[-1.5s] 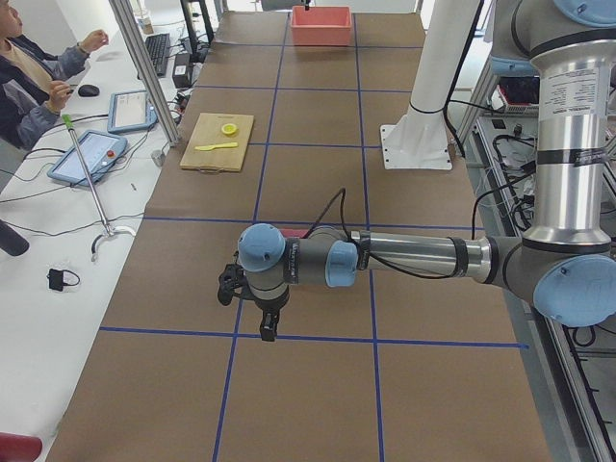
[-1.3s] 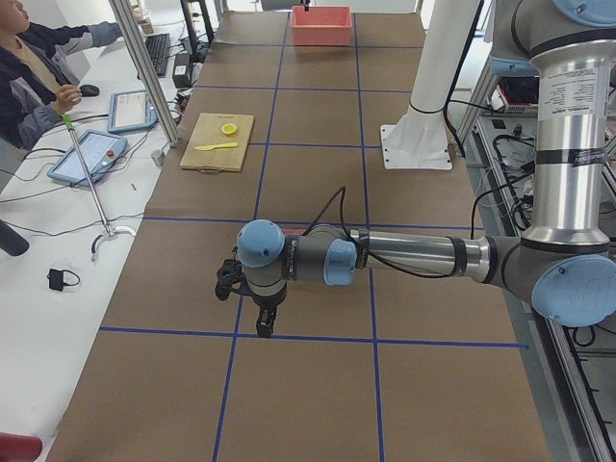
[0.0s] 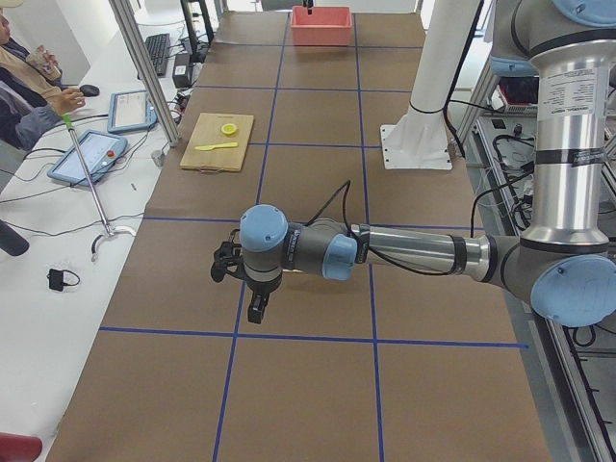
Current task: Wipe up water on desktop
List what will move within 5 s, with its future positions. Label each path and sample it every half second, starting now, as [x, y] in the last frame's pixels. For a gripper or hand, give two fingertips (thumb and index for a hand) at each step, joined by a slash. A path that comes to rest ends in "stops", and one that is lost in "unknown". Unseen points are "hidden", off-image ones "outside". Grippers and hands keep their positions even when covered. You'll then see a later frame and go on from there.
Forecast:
red cloth: hidden hidden hidden [299, 247] [299, 247] [299, 247] [299, 247] [299, 247] [299, 247] [299, 245] [295, 209]
plastic drink cup with straw: [44, 65] [46, 59] [47, 55] [49, 55] [62, 54] [75, 54] [86, 53] [94, 50] [101, 47] [104, 46] [92, 45]
left gripper: [254, 323]/[256, 318] [250, 323]/[252, 317] [249, 318]/[251, 312] [250, 309]/[252, 305] [263, 288]/[265, 283] [278, 265]/[279, 260] [286, 251]/[286, 245] [285, 248]/[286, 243] [284, 245]/[285, 241] [284, 241]/[285, 239] [281, 203]/[282, 201]
hand on the right: [42, 64]/[41, 51] [40, 55]/[39, 43] [41, 50]/[39, 39] [42, 49]/[40, 39] [57, 52]/[58, 42] [73, 54]/[76, 45] [85, 55]/[90, 47] [92, 53]/[98, 47] [98, 52]/[104, 46] [100, 52]/[106, 46] [89, 50]/[95, 42]

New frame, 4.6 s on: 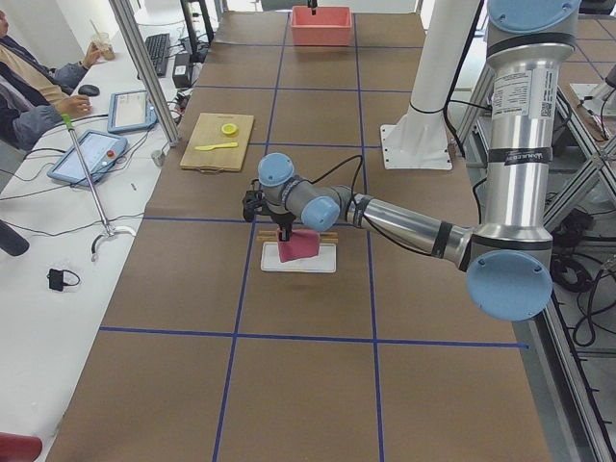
red cloth: [298, 244] [294, 200] [290, 156] [286, 112] [287, 94] [288, 79] [289, 69] stops
plastic drink cup with straw: [104, 46] [90, 45] [75, 43] [61, 41] [56, 48] [52, 55] [49, 59] stops
left gripper: [284, 241]/[285, 239] [281, 193]/[282, 191] [278, 146]/[279, 144] [275, 98]/[275, 96] [278, 82]/[278, 80] [281, 67]/[282, 65] [283, 58]/[284, 56] [284, 56]/[285, 54] stops
right gripper: [314, 15]/[314, 13] [311, 17]/[311, 15] [308, 19]/[308, 17] [304, 21]/[304, 18] [306, 30]/[306, 27] [309, 40]/[309, 37] [309, 49]/[309, 45] [307, 55]/[307, 50] [305, 60]/[305, 55] stops
hand on the right: [100, 52]/[106, 46] [86, 49]/[92, 41] [71, 46]/[78, 37] [57, 44]/[64, 32] [51, 46]/[55, 35] [45, 48]/[46, 38] [42, 50]/[41, 39] stops

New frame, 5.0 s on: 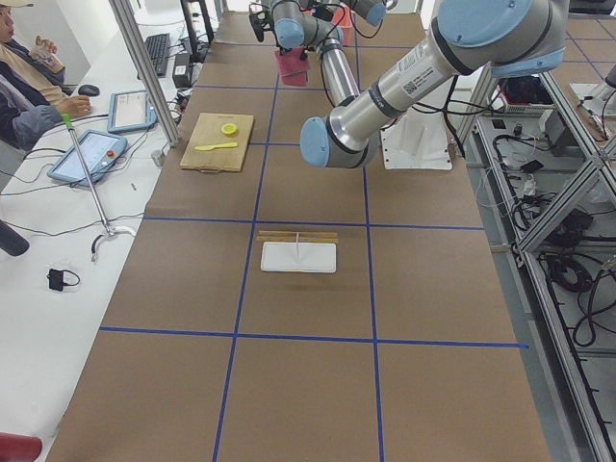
red cloth: [293, 67] [295, 52] [300, 46] [306, 61] [313, 76] [319, 94] [325, 107] [321, 84] [323, 79] [323, 89] [324, 100]
left gripper: [282, 55]/[283, 51] [272, 81]/[274, 77] [264, 106]/[266, 102] [259, 130]/[260, 126] [253, 154]/[254, 151] [252, 168]/[253, 164] [249, 184]/[251, 180] [232, 231]/[234, 226] [222, 260]/[224, 255] [223, 263]/[225, 258] [223, 266]/[226, 261]
right gripper: [302, 60]/[302, 57] [304, 48]/[305, 45] [307, 44]/[308, 42] [313, 58]/[314, 56] [319, 72]/[320, 70] [326, 90]/[327, 88] [331, 102]/[332, 100] [325, 78]/[326, 76] [327, 73]/[328, 71] [328, 84]/[329, 82] [329, 94]/[330, 92]

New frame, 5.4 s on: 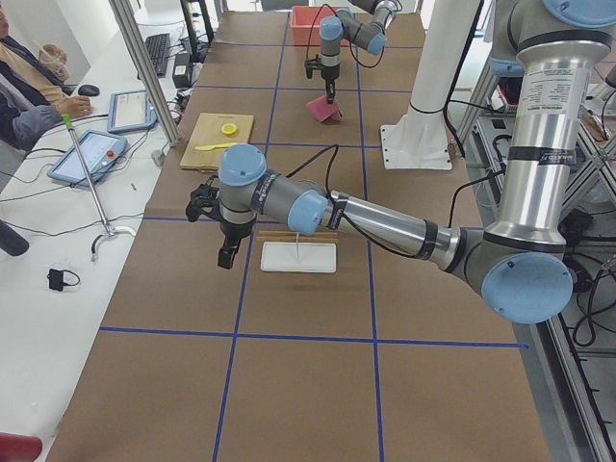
red cloth: [324, 109] [322, 84] [319, 59] [320, 34] [324, 8] [325, 8] [326, 13] [327, 19] [328, 27] stops
plastic drink cup with straw: [56, 66] [57, 66] [57, 65] [58, 64] [59, 64] [75, 58] [95, 51] [109, 46] stops
left gripper: [224, 269]/[226, 264] [225, 269]/[227, 264] [225, 269]/[228, 264] [225, 269]/[228, 265] [226, 269]/[228, 265] [226, 269]/[228, 264] [226, 267]/[229, 263] [226, 267]/[229, 262] [230, 272]/[232, 267] [243, 289]/[245, 284] [256, 306]/[258, 301]
right gripper: [330, 103]/[331, 101] [327, 77]/[328, 75] [323, 51]/[324, 49] [321, 38]/[322, 36] outside outside outside [328, 5]/[330, 3] outside outside outside
hand on the left: [84, 97]/[90, 101] [84, 97]/[90, 101] [84, 97]/[90, 101] [84, 97]/[90, 101] [84, 97]/[90, 101] [83, 97]/[90, 101] [83, 97]/[90, 100] [83, 96]/[90, 100] [81, 98]/[88, 101] [73, 106]/[82, 105] [66, 114]/[76, 109]
hand on the right: [46, 59]/[47, 46] [47, 58]/[48, 45] [47, 56]/[48, 45] [47, 56]/[48, 44] [48, 55]/[49, 44] [67, 51]/[69, 41] [89, 46]/[92, 37] [106, 43]/[110, 34] [105, 47]/[109, 39] [89, 68]/[94, 61] [74, 88]/[79, 83]

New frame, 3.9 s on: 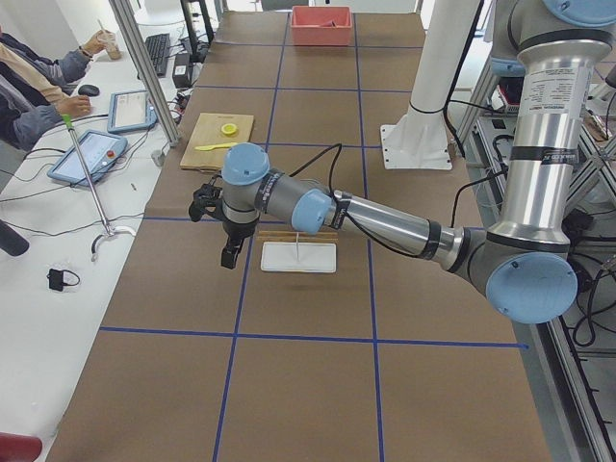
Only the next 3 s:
left gripper: [227, 269]/[229, 264] [240, 286]/[242, 281] [253, 303]/[256, 297] [260, 311]/[263, 305] [265, 315]/[268, 309] stops
hand on the left: [83, 96]/[90, 100] [75, 104]/[83, 104] [67, 113]/[77, 108] [66, 115]/[75, 112] stops
hand on the right: [108, 43]/[112, 35] [92, 64]/[97, 57] [77, 84]/[82, 79] stops

